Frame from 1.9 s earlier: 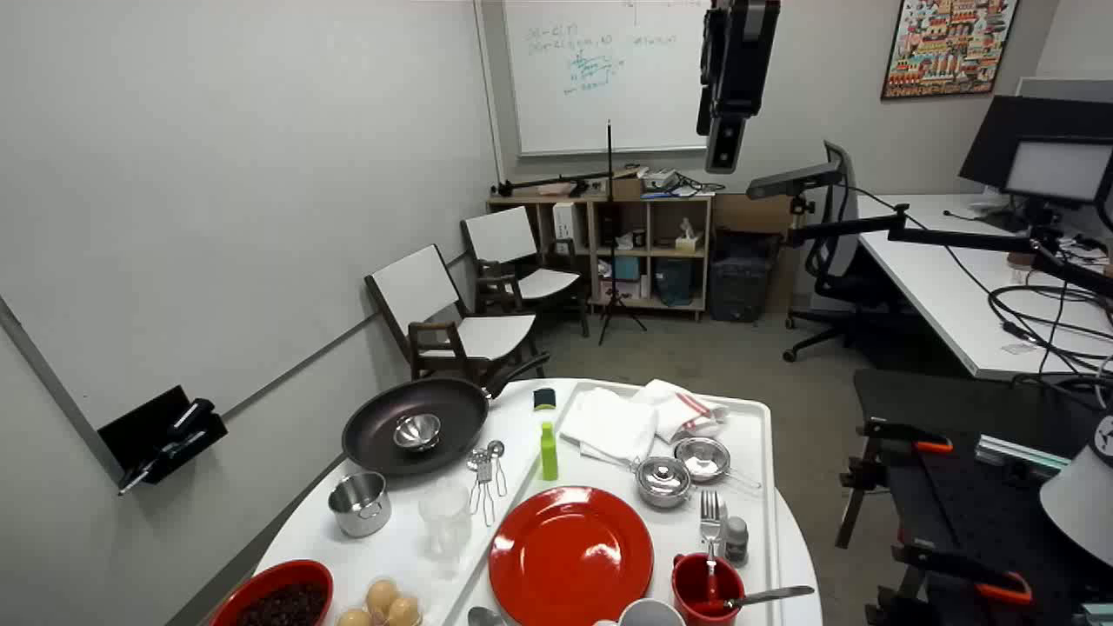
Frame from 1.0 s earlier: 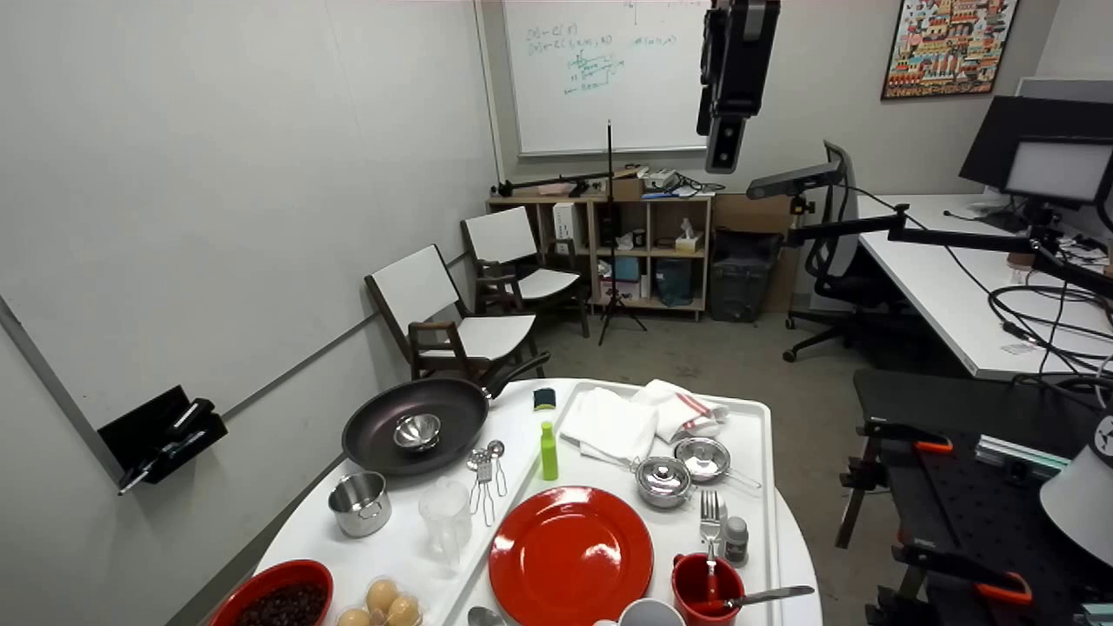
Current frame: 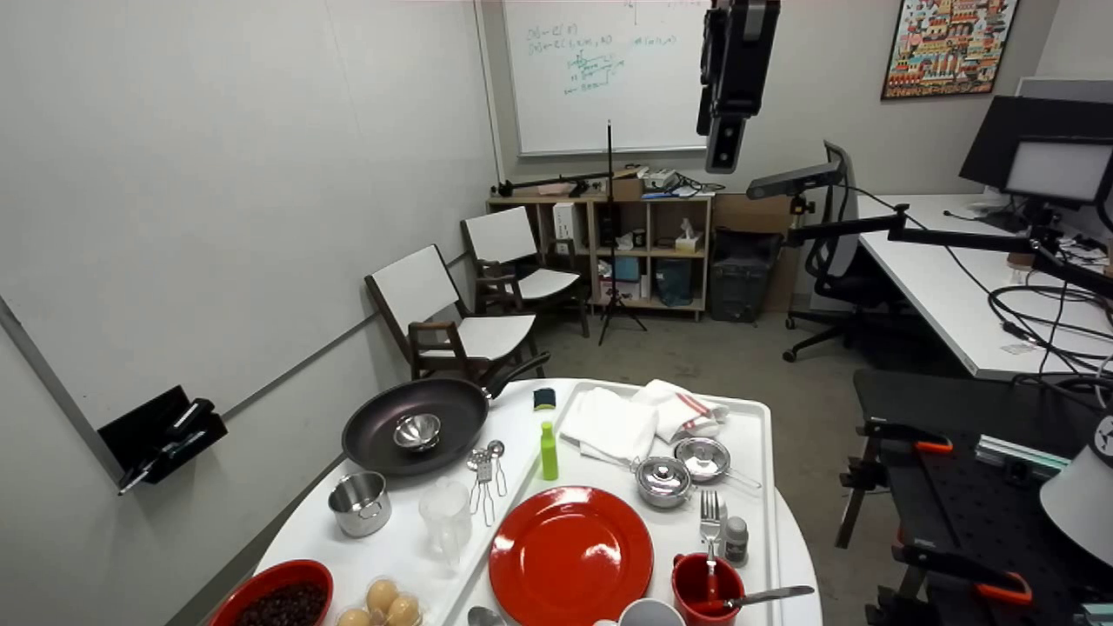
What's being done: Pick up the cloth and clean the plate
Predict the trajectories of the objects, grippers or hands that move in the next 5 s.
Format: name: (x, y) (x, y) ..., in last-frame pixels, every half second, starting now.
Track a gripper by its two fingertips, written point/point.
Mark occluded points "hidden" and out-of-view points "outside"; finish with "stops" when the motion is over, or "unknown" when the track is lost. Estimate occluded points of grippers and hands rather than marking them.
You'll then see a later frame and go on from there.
gripper: (705, 133)/(713, 170) (678, 167)/(676, 201) (644, 213)/(629, 242) (618, 258)/(600, 286) (584, 295)/(563, 320) (581, 316)/(556, 336) (591, 334)/(562, 352) (591, 335)/(562, 353) (591, 336)/(563, 353) (603, 337)/(575, 355) (615, 349)/(588, 367)

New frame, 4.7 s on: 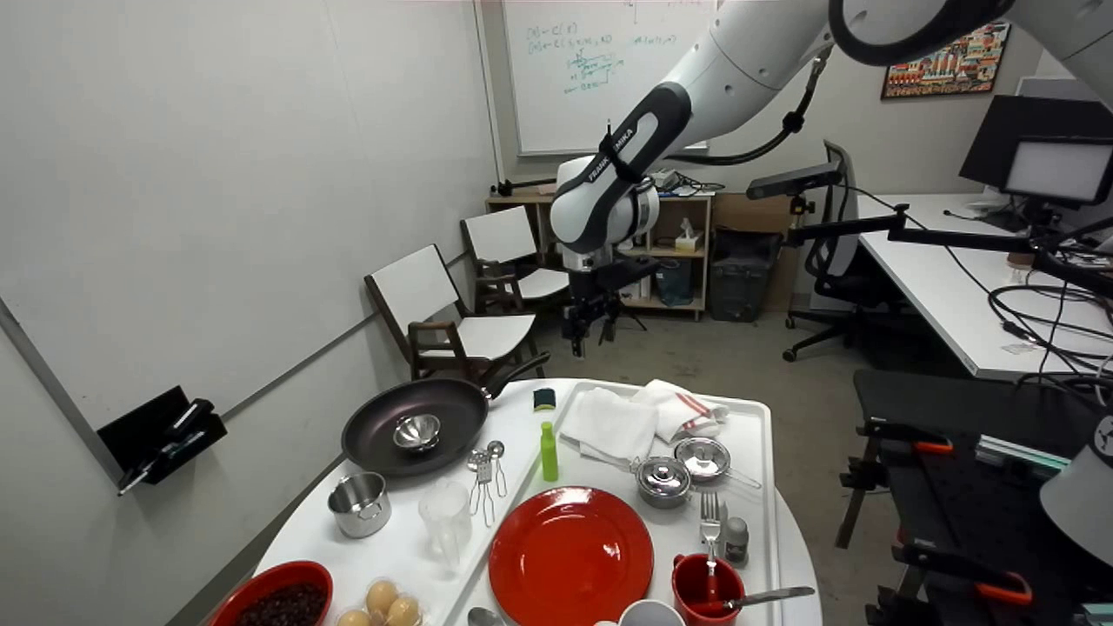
white cloth with red stripes: (609, 424) (609, 424) (609, 424) (609, 424) (609, 424) (608, 425) (607, 426) (604, 426) (601, 420) (598, 413) (600, 379)
gripper: (610, 340)/(582, 357) (618, 361)/(593, 381) (622, 376)/(602, 400) (614, 382)/(599, 406) (614, 392)/(600, 415) (623, 398)/(609, 421) (612, 406)/(603, 431) (606, 416)/(601, 432) (602, 424)/(601, 426) (600, 398)/(599, 400) (603, 362)/(602, 364)

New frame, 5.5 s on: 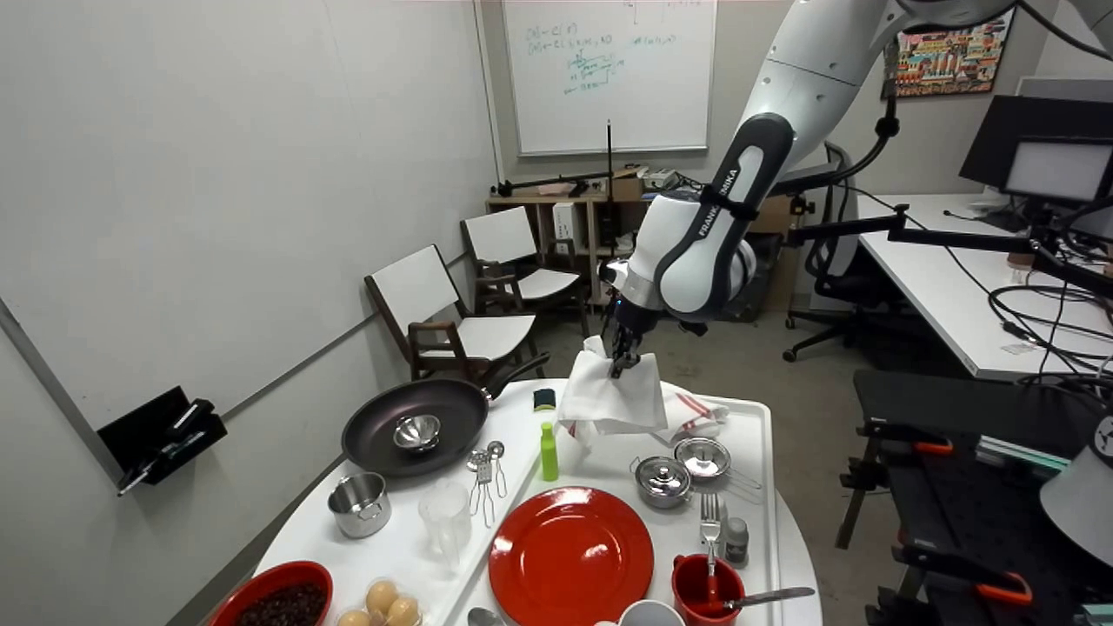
white cloth with red stripes: (612, 395) (629, 401) (642, 424) (630, 446) (619, 468) (615, 485) (610, 500) stops
gripper: (611, 372)/(612, 375) (628, 379)/(630, 382) (640, 399)/(643, 403) (632, 414)/(635, 417) (627, 430)/(631, 434) (620, 446)/(624, 449) (623, 458)/(626, 461) (616, 466)/(620, 469) stops

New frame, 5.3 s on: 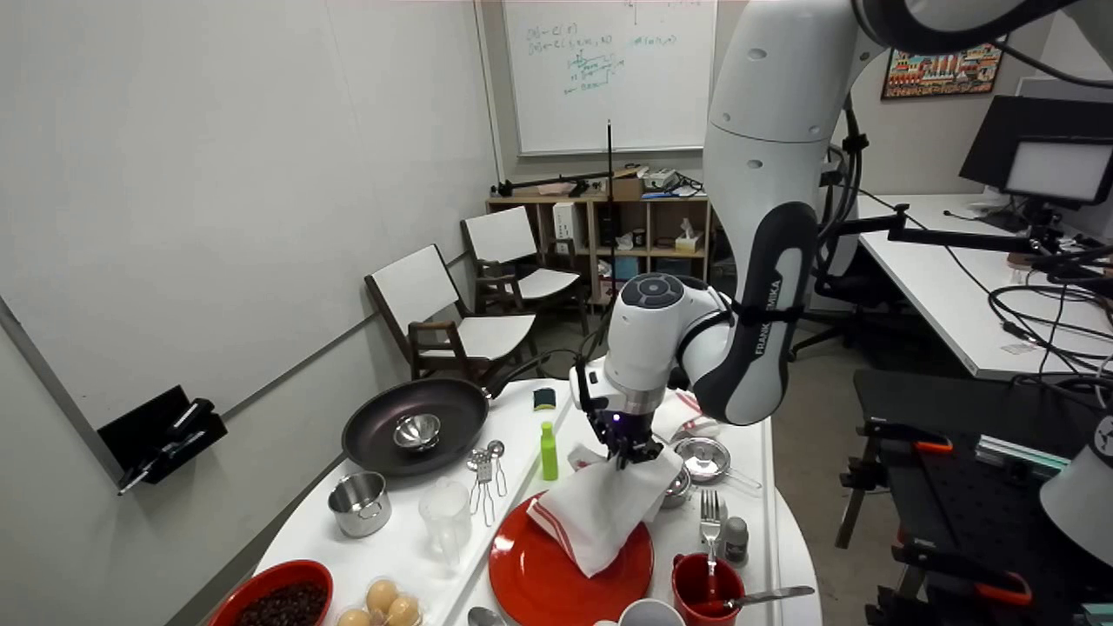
white cloth with red stripes: (603, 506) (608, 525) (604, 550) (593, 568) (576, 563) (561, 559) (557, 557) (553, 557) (556, 569) (558, 580) (567, 577)
gripper: (613, 463)/(617, 466) (614, 494)/(618, 497) (609, 526)/(612, 530) (600, 551)/(603, 555) (571, 545)/(572, 549) (552, 543)/(552, 547) (553, 552)/(553, 556) (549, 536)/(549, 540) (550, 541)/(550, 545) (552, 572)/(552, 576) (561, 563)/(561, 567)

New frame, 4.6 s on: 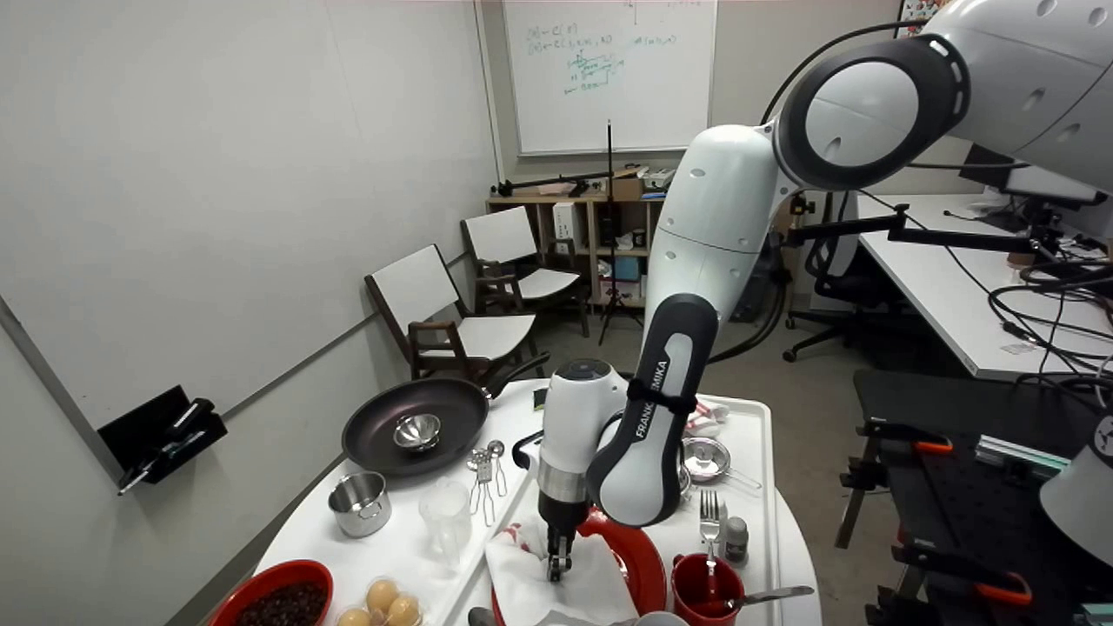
white cloth with red stripes: (558, 583) (569, 575) (579, 568) (589, 565) (600, 572) (610, 569) (605, 543) (602, 539) (613, 571) (615, 574) (610, 554)
red plate: (579, 572) (588, 569) (596, 566) (604, 564) stops
red mug: (706, 591) (711, 593) (715, 594) (720, 595) (725, 596) stops
silver table knife: (763, 596) (767, 600) (770, 604) (775, 607) (782, 608) (786, 606) stops
gripper: (553, 572)/(554, 577) (564, 557)/(564, 562) (576, 537)/(576, 541) (582, 557)/(583, 561) (590, 561)/(590, 565) (612, 569)/(613, 573) (600, 529)/(601, 533) (590, 507)/(590, 510) (606, 567)/(608, 572) (610, 584)/(612, 588) (599, 509)/(600, 512)

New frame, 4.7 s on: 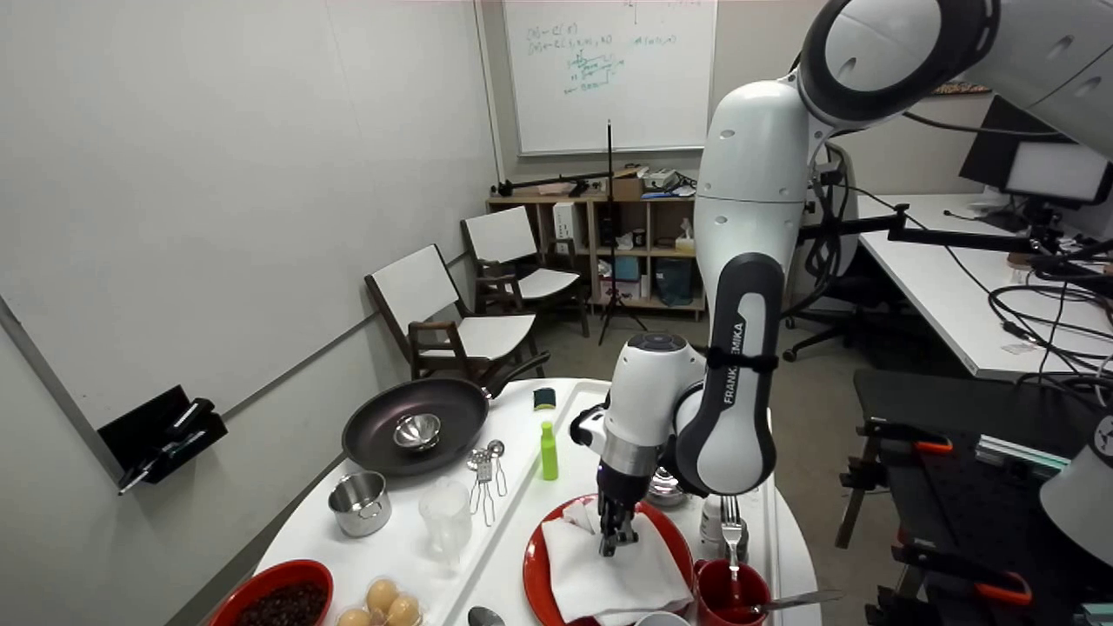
white cloth with red stripes: (612, 565) (609, 544) (613, 551) (619, 573) (617, 555) (604, 549) (580, 567) (588, 559) (610, 545) (616, 553) (612, 567)
gripper: (603, 549)/(604, 553) (598, 496)/(599, 500) (604, 538)/(605, 542) (614, 578)/(616, 583) (605, 529)/(606, 533) (602, 521)/(603, 525) (569, 551)/(570, 556) (579, 541)/(580, 545) (609, 519)/(610, 523) (612, 527)/(613, 531) (597, 561)/(598, 565)

